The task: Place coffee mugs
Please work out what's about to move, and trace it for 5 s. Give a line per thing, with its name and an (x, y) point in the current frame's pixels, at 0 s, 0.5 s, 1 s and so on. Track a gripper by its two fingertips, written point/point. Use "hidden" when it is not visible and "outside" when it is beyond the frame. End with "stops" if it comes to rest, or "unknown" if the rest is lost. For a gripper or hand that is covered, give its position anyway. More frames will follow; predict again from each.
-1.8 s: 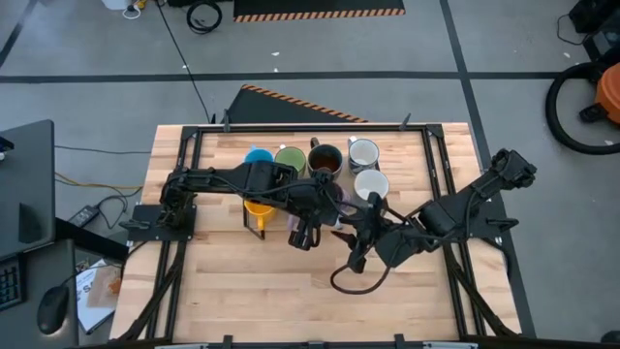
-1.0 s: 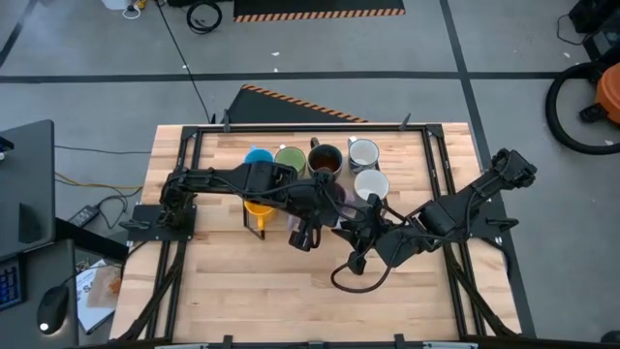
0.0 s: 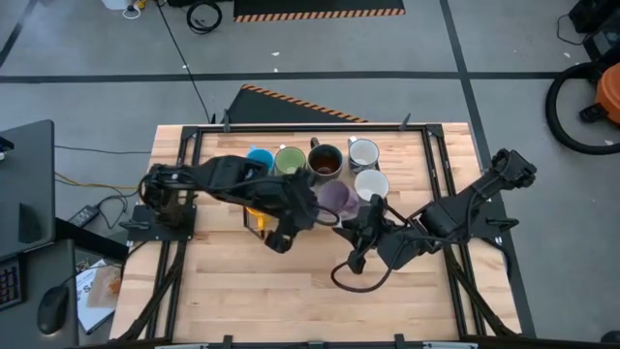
purple mug with white handle: (338, 201) (329, 210) (333, 206) (336, 205) (332, 205) (330, 207) (331, 203) stops
robot's left gripper: (320, 211)/(313, 226) (312, 200)/(307, 216) (309, 206)/(304, 223) stops
robot's right gripper: (333, 227)/(334, 224) (325, 237)/(326, 233) (328, 232)/(329, 229) (330, 232)/(331, 229) (326, 229)/(327, 226) (318, 233)/(320, 230) (321, 227)/(322, 225) (317, 221)/(319, 219) stops

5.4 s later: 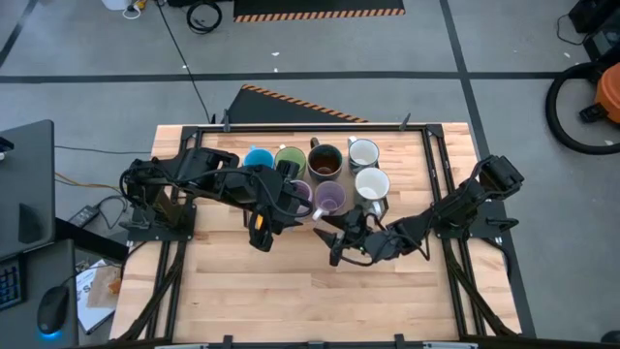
robot's left gripper: (308, 207)/(303, 223) (308, 207)/(303, 223) (308, 207)/(303, 223) (293, 211)/(288, 227) (268, 221)/(265, 235) (259, 220)/(255, 235) (259, 220)/(255, 234) (259, 220)/(255, 234) (259, 220)/(255, 234) (266, 216)/(262, 231) (267, 212)/(264, 226)
robot's right gripper: (314, 227)/(321, 217) (312, 237)/(320, 223) (319, 248)/(324, 230) (324, 245)/(323, 226) (320, 242)/(315, 227) (314, 233)/(309, 218) (319, 231)/(314, 218) (335, 235)/(329, 221) (348, 238)/(345, 224) (351, 207)/(355, 191) (378, 202)/(382, 189)

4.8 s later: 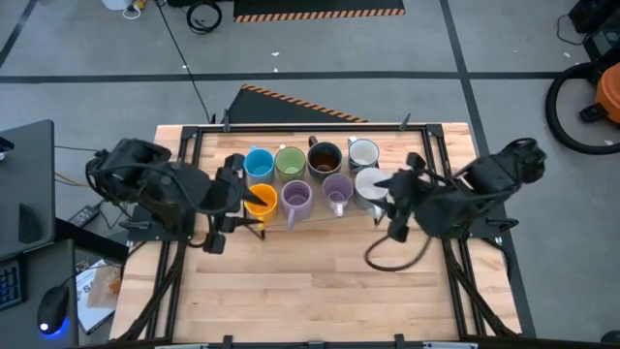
robot's left gripper: (266, 208)/(263, 224) (272, 220)/(270, 230) (259, 211)/(258, 219) (238, 189)/(237, 194) (231, 183)/(231, 183) (233, 186)/(233, 186) stops
robot's right gripper: (368, 199)/(373, 184) (390, 200)/(392, 190) (406, 189)/(405, 185) (417, 180)/(416, 180) (431, 168)/(431, 168) (420, 180)/(420, 179) (412, 189)/(412, 189) stops

